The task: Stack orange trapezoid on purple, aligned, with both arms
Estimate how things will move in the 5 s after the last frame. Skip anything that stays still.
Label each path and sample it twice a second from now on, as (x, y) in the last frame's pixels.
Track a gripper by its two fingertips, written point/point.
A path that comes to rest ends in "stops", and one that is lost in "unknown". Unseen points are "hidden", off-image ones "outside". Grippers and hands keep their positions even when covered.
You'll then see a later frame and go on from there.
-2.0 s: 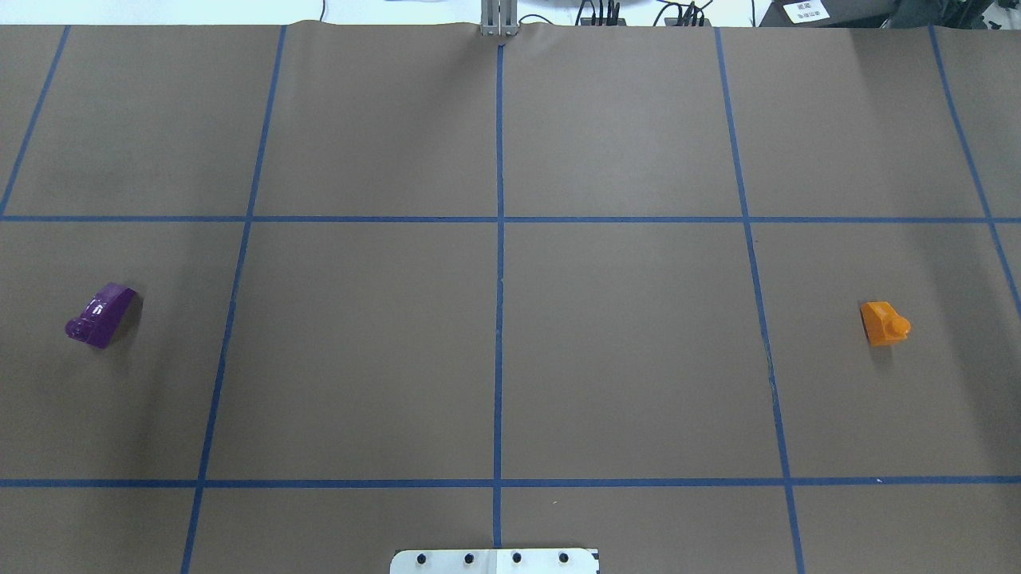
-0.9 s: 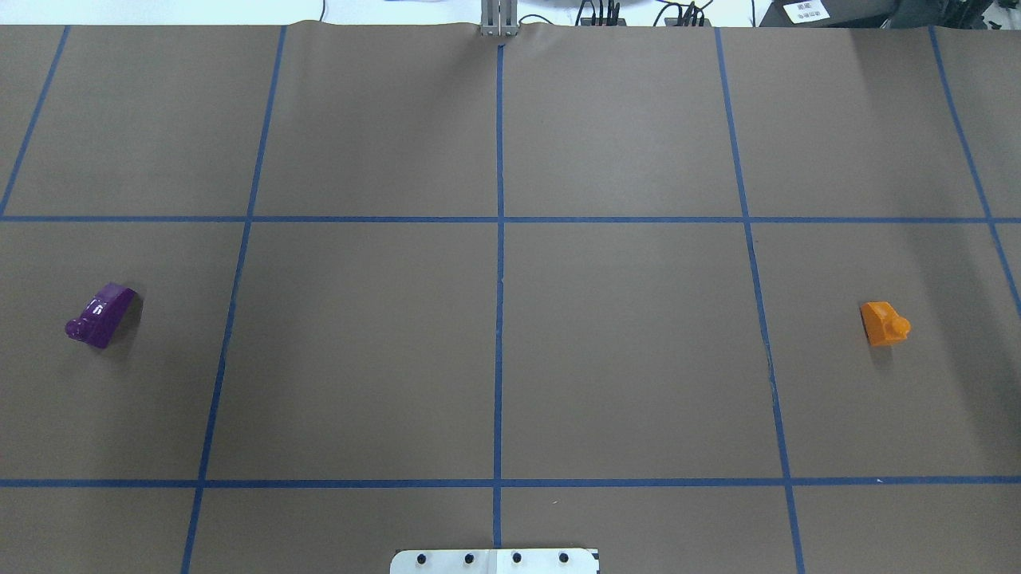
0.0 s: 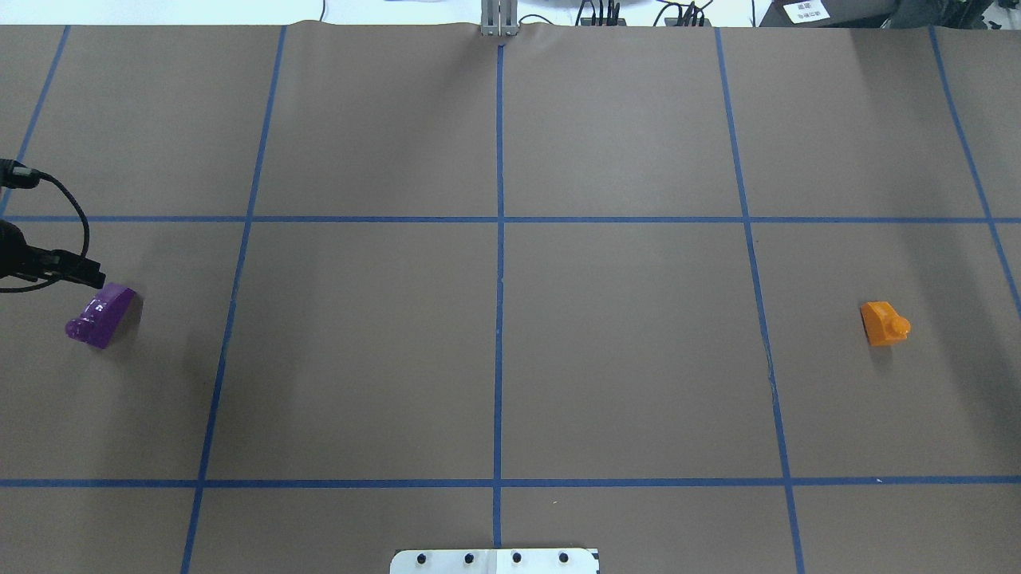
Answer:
purple trapezoid block: (100, 316) (101, 316) (104, 316) (127, 304) (225, 252) (318, 252) (411, 252) (492, 252) stops
robot's left gripper: (38, 272)/(99, 279) (69, 306)/(127, 315) (88, 315)/(122, 321) (111, 309)/(132, 313) (216, 253)/(237, 257) (387, 219)/(408, 225) (472, 232)/(492, 238) (484, 248)/(504, 255) (481, 248)/(509, 258) (470, 210)/(525, 227) (419, 144)/(482, 159)
robot's right gripper: outside outside outside outside outside outside outside outside outside outside (964, 207)/outside

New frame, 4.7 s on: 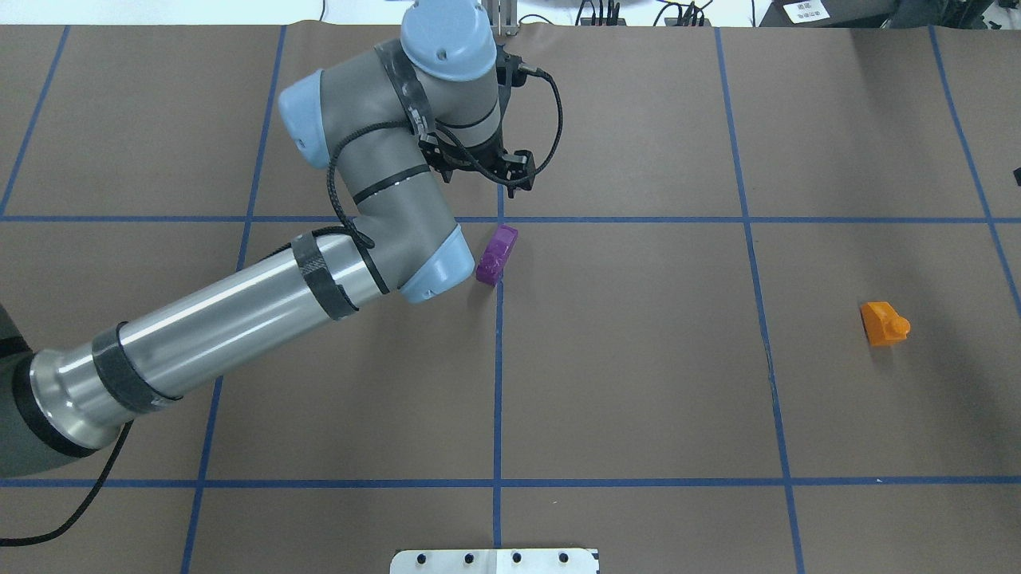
orange trapezoid block: (884, 324) (884, 324) (884, 324) (884, 324) (885, 324) (846, 297) (751, 250) (611, 233) (522, 239) (511, 243) (501, 246)
robot's left gripper: (453, 178)/(511, 193) (389, 128)/(454, 146) (328, 111)/(394, 134) (319, 111)/(385, 135) (318, 111)/(384, 135) (308, 109)/(374, 134) (237, 105)/(300, 135) (134, 96)/(196, 130) (103, 100)/(164, 134) stops
robot's right gripper: outside (936, 234)/(994, 235) (892, 291)/(948, 290) (866, 320)/(921, 316) (867, 328)/(902, 325) (847, 314)/(867, 312) (743, 244)/(766, 246) (578, 233)/(601, 238) (506, 238)/(528, 246) (486, 240)/(507, 249) (486, 244)/(506, 253)

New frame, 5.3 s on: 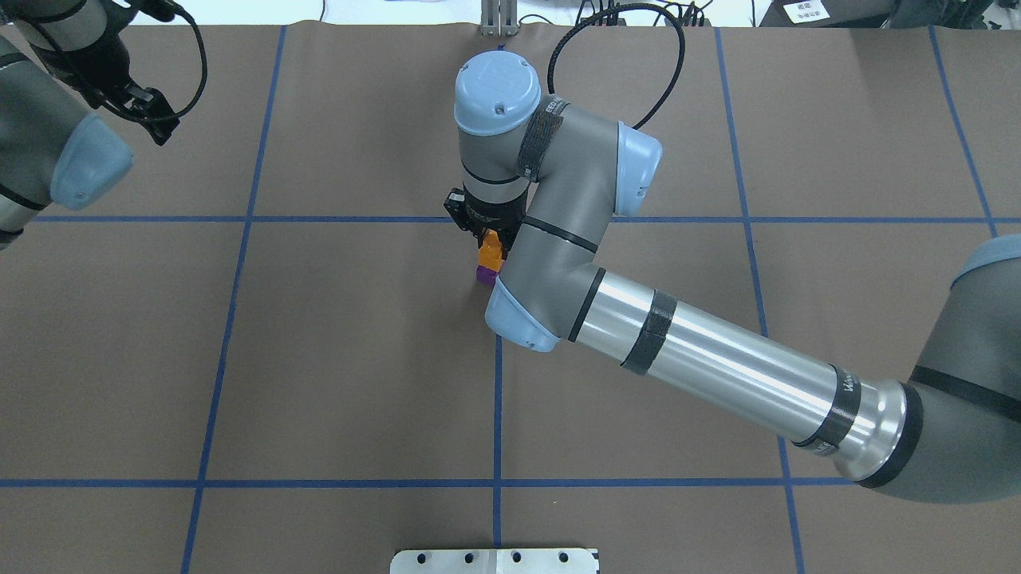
robot's left gripper: (103, 104)/(163, 139) (103, 105)/(163, 139) (104, 106)/(164, 140) (104, 108)/(164, 141) (104, 108)/(164, 142) (104, 105)/(164, 139) (23, 108)/(81, 140) outside outside outside outside
robot's right gripper: (485, 246)/(505, 255) (481, 247)/(501, 256) (482, 252)/(502, 260) (480, 254)/(499, 262) (475, 252)/(503, 264) (458, 218)/(514, 242) (572, 151)/(634, 173) (791, 150)/(854, 155) (938, 153)/(1005, 152) outside outside

